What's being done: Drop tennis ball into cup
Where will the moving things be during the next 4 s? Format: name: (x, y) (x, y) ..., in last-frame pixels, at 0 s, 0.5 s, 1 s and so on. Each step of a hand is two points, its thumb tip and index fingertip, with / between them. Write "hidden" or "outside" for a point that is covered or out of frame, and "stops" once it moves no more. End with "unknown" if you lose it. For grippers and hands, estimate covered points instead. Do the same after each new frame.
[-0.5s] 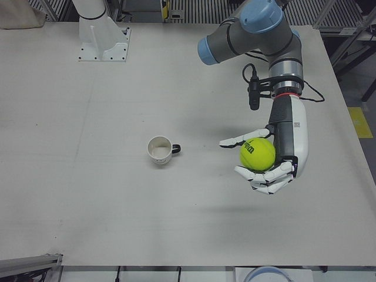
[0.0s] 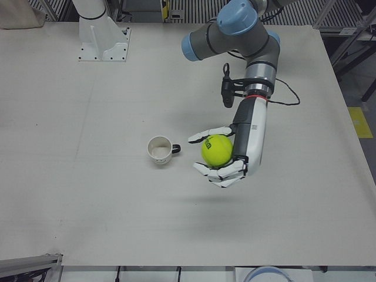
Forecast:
yellow tennis ball: (217, 150) (187, 147) (156, 144) (149, 142) (148, 140) (151, 144) (154, 148) (157, 149) (160, 151)
five-fingered robot hand: (189, 140)/(194, 165) (163, 134)/(165, 162) (136, 127)/(136, 158) (131, 124)/(129, 157) (130, 121)/(128, 158) (132, 114)/(131, 168) (137, 109)/(145, 179) (147, 109)/(172, 193) (158, 109)/(200, 207)

